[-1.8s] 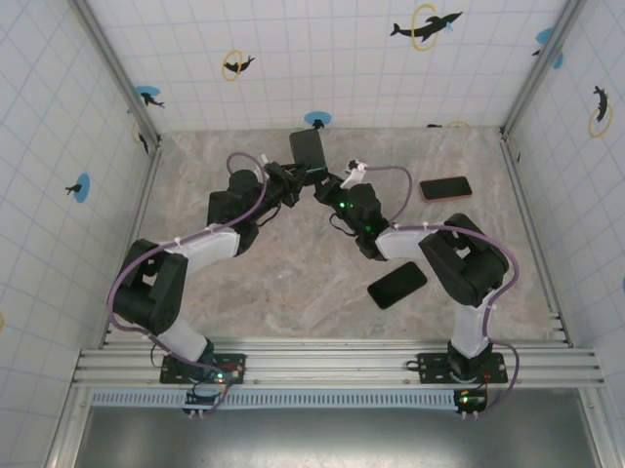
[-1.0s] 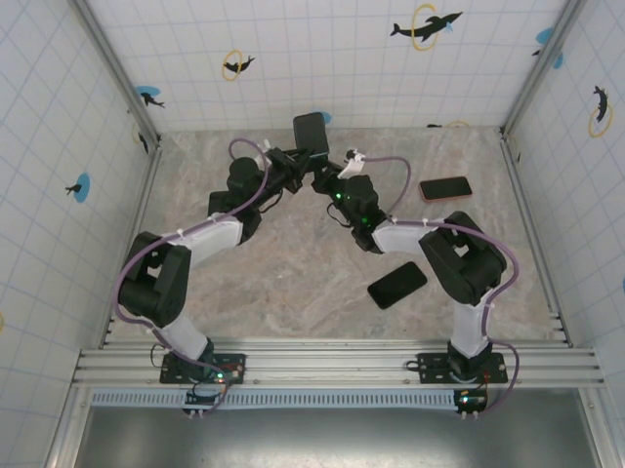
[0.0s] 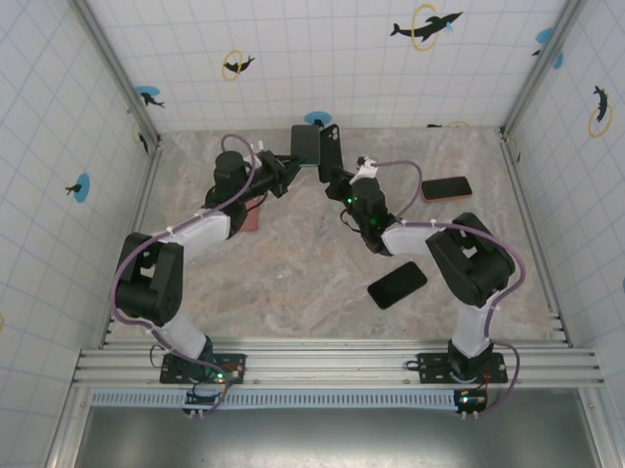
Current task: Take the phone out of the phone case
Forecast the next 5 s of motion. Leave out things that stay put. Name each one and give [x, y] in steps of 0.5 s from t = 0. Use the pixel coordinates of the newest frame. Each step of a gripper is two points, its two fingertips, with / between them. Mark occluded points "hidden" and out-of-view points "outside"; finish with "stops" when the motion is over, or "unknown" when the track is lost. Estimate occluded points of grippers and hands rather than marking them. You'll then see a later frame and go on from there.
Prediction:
phone with teal edge: [306, 145] [293, 180] [290, 195] [289, 199] [289, 200] [289, 203] stops
black phone case: [329, 153] [341, 164] [336, 168] [334, 170] [332, 174] [331, 178] [328, 182] [322, 191] [319, 196] [315, 201] [314, 205]
robot's left gripper: [304, 159]/[304, 157] [291, 193]/[291, 191] [288, 207]/[289, 206] [288, 210]/[288, 209] [287, 213]/[289, 209] [285, 221]/[288, 215] [279, 227]/[284, 218] [275, 222]/[282, 212] [270, 211]/[279, 201] stops
robot's right gripper: [332, 166]/[334, 167] [343, 176]/[344, 177] [338, 180]/[339, 180] [336, 181]/[337, 182] [335, 185]/[336, 185] [334, 189]/[335, 189] [331, 192]/[332, 193] [325, 199]/[326, 200] [320, 208]/[322, 208] [315, 210]/[319, 212] [316, 215]/[324, 216]

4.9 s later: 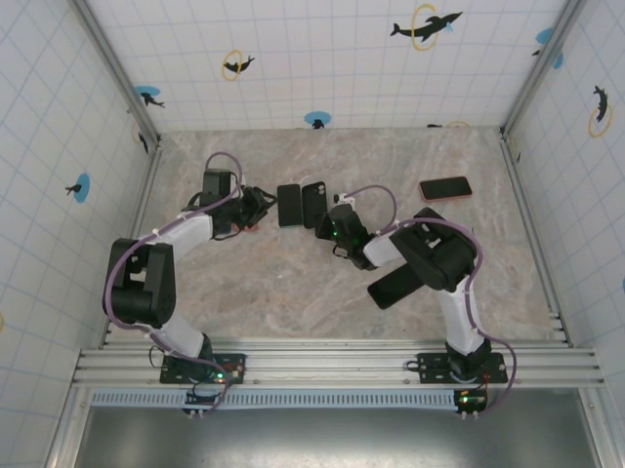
robot's left gripper: [267, 211]/[276, 200] [267, 210]/[276, 199] [266, 210]/[278, 197] [263, 202]/[283, 187] [262, 188]/[285, 176] [281, 200]/[305, 190] [292, 207]/[317, 200] stops
robot's right gripper: [315, 215]/[323, 217] [320, 210]/[327, 211] [319, 208]/[334, 209] [335, 195]/[361, 199] [366, 216]/[400, 227] [402, 252]/[431, 276] [402, 267]/[427, 293] [396, 270]/[419, 295] [393, 271]/[416, 294] [390, 277]/[411, 298] [391, 278]/[410, 297]

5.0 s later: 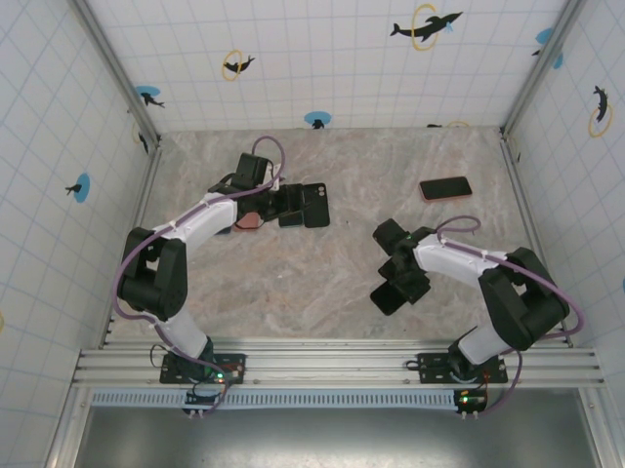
phone with purple edge: [398, 290] [383, 266] [368, 242] [361, 228] [358, 222] [356, 218] [353, 203] [351, 188] [354, 177] [357, 167] [359, 157]
black phone case: [398, 290] [383, 266] [368, 242] [361, 228] [358, 222] [356, 218] [353, 203] [351, 188] [354, 177] [357, 167] [359, 157]
robot's left gripper: [289, 210]/[314, 202] [295, 208]/[319, 199] [318, 204]/[341, 196] [337, 200]/[353, 195] [351, 206]/[358, 204] [356, 206]/[359, 205] [355, 204]/[356, 203] [344, 174]/[345, 173] [347, 153]/[348, 151] [348, 147]/[348, 145] [347, 146]/[348, 144]
robot's right gripper: [391, 278]/[410, 297] [384, 268]/[406, 283] [357, 235]/[381, 242] [346, 222]/[369, 225] [346, 217]/[368, 219] [345, 218]/[367, 221] [345, 217]/[367, 219] [353, 207]/[374, 213] [364, 197]/[370, 204] [362, 189]/[364, 193] [361, 184]/[362, 187]

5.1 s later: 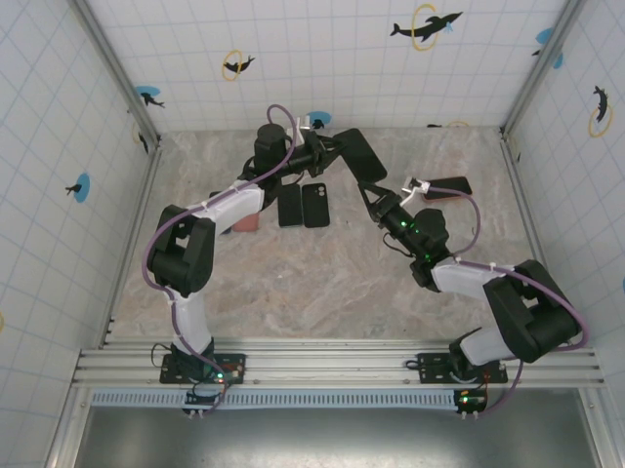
phone with purple edge: [359, 156] [357, 150] [356, 145] [356, 149] [341, 160] [336, 169] [335, 173] [334, 172] [331, 171] [338, 188] [338, 181]
black phone case: [359, 156] [357, 150] [356, 145] [356, 149] [341, 160] [336, 169] [335, 173] [334, 172] [331, 171] [338, 188] [338, 182]
robot's left gripper: [348, 146]/[348, 143] [346, 140]/[346, 137] [343, 135]/[343, 133] [344, 135]/[345, 133] [334, 144]/[335, 145] [330, 154]/[331, 156] [330, 158]/[331, 160] [330, 159]/[331, 161] [327, 157]/[327, 159] [334, 172]/[334, 173] [324, 155]/[325, 156]
robot's right gripper: [361, 182]/[361, 185] [361, 177]/[362, 178] [359, 177]/[360, 177] [364, 181]/[372, 182] [355, 194]/[365, 185] [342, 202]/[346, 191] [340, 205]/[342, 200] [341, 204]/[342, 201] [339, 198]/[340, 196] [342, 166]/[343, 164] [353, 179]/[363, 167]

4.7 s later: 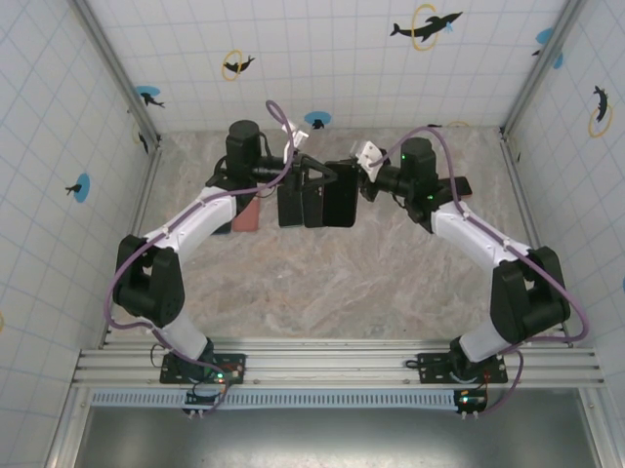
phone with purple edge: [340, 194] [337, 175] [335, 156] [334, 152] [333, 151] [333, 153] [335, 154] [338, 153] [337, 160] [342, 163] [347, 165]
black phone case: [340, 194] [337, 175] [335, 157] [334, 153] [333, 152] [333, 154] [335, 155] [338, 154] [337, 162] [342, 164] [347, 167]
robot's left gripper: [336, 176]/[336, 177] [324, 145]/[325, 145] [323, 136]/[323, 134] [322, 133]/[322, 131] [322, 136]/[322, 134] [322, 139]/[322, 137] [322, 136]/[322, 135] [327, 139]/[327, 137] [327, 149]/[327, 144] [325, 163]/[326, 154] [314, 176]/[317, 163]
robot's right gripper: [338, 168]/[341, 163] [363, 180]/[375, 172] [368, 167]/[374, 167] [364, 168]/[368, 169] [363, 167]/[366, 168] [362, 167]/[364, 168] [354, 172]/[357, 173] [347, 164]/[348, 167] [346, 165]/[346, 165] [349, 172]/[349, 172] [358, 171]/[358, 171]

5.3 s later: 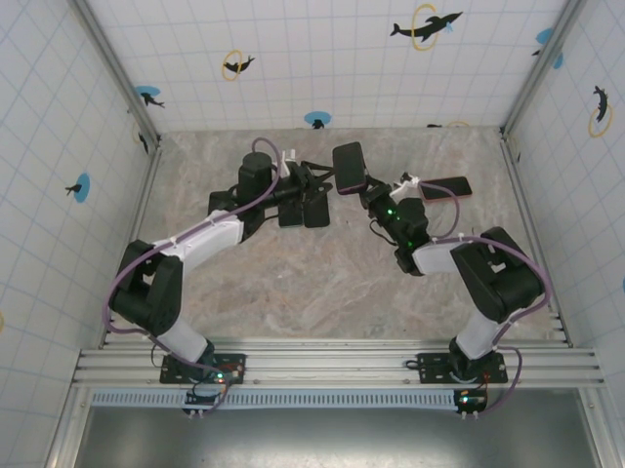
phone with purple edge: [350, 167] [348, 163] [347, 162] [346, 161] [345, 160] [345, 161] [345, 163] [346, 164] [344, 161] [343, 151] [345, 150]
robot's left gripper: [332, 185]/[335, 171] [340, 189]/[342, 175] [344, 187]/[345, 173] [346, 189]/[347, 176] [347, 189]/[348, 176] [347, 188]/[346, 176] [343, 179]/[342, 172] [343, 178]/[343, 176] [341, 175]/[341, 173] [342, 171]/[341, 169] [346, 158]/[346, 156]
robot's right gripper: [357, 173]/[357, 173] [354, 170]/[354, 170] [354, 169]/[354, 170] [353, 168]/[353, 169] [352, 169]/[352, 169] [351, 170]/[351, 170] [352, 172]/[352, 172] [353, 173]/[353, 173] [351, 173]/[351, 173] [351, 170]/[352, 170] [349, 158]/[350, 158]

